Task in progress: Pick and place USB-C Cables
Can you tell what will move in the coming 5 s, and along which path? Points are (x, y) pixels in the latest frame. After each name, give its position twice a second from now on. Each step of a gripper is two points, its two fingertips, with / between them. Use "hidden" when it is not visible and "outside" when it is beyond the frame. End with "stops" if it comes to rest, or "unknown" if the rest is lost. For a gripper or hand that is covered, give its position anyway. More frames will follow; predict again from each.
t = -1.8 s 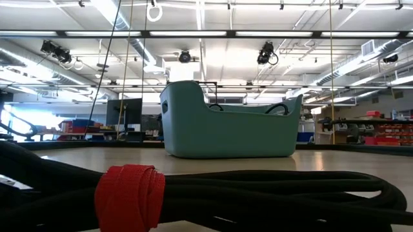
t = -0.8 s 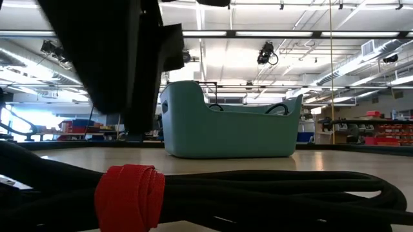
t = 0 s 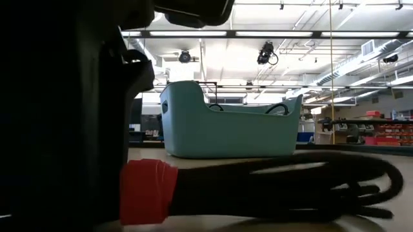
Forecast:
black cable bundle with red strap: (171, 190) (190, 137) hidden hidden (235, 73) (238, 96) (240, 109) (240, 112) stops
robot's left gripper: outside (146, 155)/(143, 154) outside (228, 51)/(230, 50) (232, 76)/(233, 75) (232, 99)/(233, 99) (232, 115)/(234, 115) (230, 116)/(237, 116) (229, 82)/(238, 79) outside outside
robot's right gripper: outside outside outside outside outside outside outside outside outside outside (260, 32)/(263, 36)

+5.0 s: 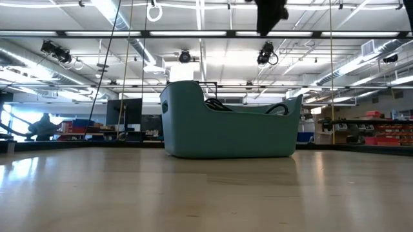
black cable bundle with red strap: (240, 113) (240, 113) (240, 113) (248, 108) (216, 109) (199, 110) (183, 110) (192, 103) (219, 99) (233, 101) (229, 103)
teal plastic basket: (230, 125) (230, 125) (230, 125) (253, 115) (221, 119) (204, 121) (187, 124) (196, 121) (223, 119) (237, 121) (232, 122)
robot's right gripper: (260, 32)/(263, 36) (270, 84)/(274, 87) (275, 116)/(279, 119) (286, 125)/(286, 125) (260, 123)/(260, 123) (260, 123)/(260, 123) (254, 123)/(254, 123) (283, 121)/(283, 121) (319, 114)/(319, 114) (313, 115)/(313, 115) (312, 123)/(312, 123)

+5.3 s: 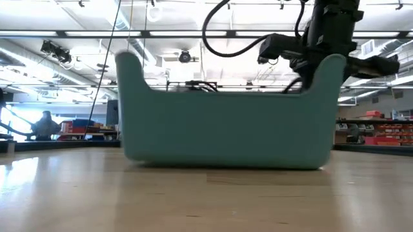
black cable bundle with red strap: (227, 102) (231, 101) (235, 99) (220, 105) (218, 106) (219, 105) (216, 104) stops
teal plastic basket: (229, 122) (233, 121) (238, 120) (223, 123) (221, 124) (221, 123) (218, 122) stops
robot's right gripper: (316, 118)/(316, 118) (318, 107)/(318, 107) (321, 108)/(321, 108) (301, 118)/(301, 118) (303, 120)/(303, 120) (299, 117)/(299, 117) (293, 115)/(296, 115) (290, 110)/(297, 113) (276, 94)/(296, 103) (265, 54)/(273, 61) (257, 86)/(257, 86)

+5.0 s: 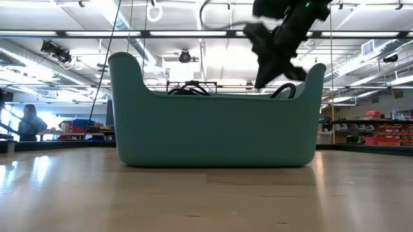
robot's right gripper: (257, 86)/(257, 86) (260, 118)/(260, 118) (261, 115)/(261, 115) (263, 55)/(263, 55) (286, 6)/(286, 6) outside outside outside outside outside outside

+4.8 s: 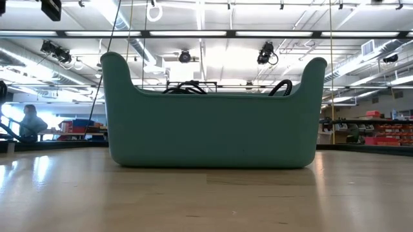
robot's left gripper: outside outside (46, 6)/(45, 6) outside outside outside outside (73, 30)/(61, 25) (73, 29)/(61, 24) (74, 29)/(62, 24) (80, 39)/(68, 34)
robot's right gripper: outside outside outside outside outside outside outside outside (333, 14)/(332, 16) (331, 37)/(330, 38) (330, 55)/(328, 57)

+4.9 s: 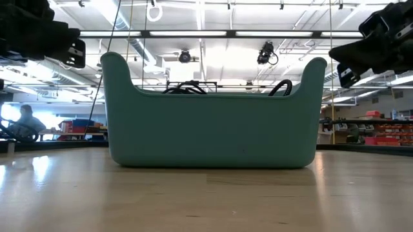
robot's left gripper: (77, 36)/(65, 31) (81, 29)/(69, 24) (81, 28)/(70, 23) (97, 30)/(91, 24) (98, 28)/(92, 21) (99, 31)/(92, 25) (98, 37)/(93, 33) (96, 40)/(95, 39) stops
robot's right gripper: (330, 55)/(328, 56) (330, 55)/(329, 56) (329, 45)/(327, 46) (318, 41)/(318, 43) (318, 40)/(318, 42) (317, 50)/(317, 52) (319, 49)/(319, 50) (318, 53)/(318, 54) stops

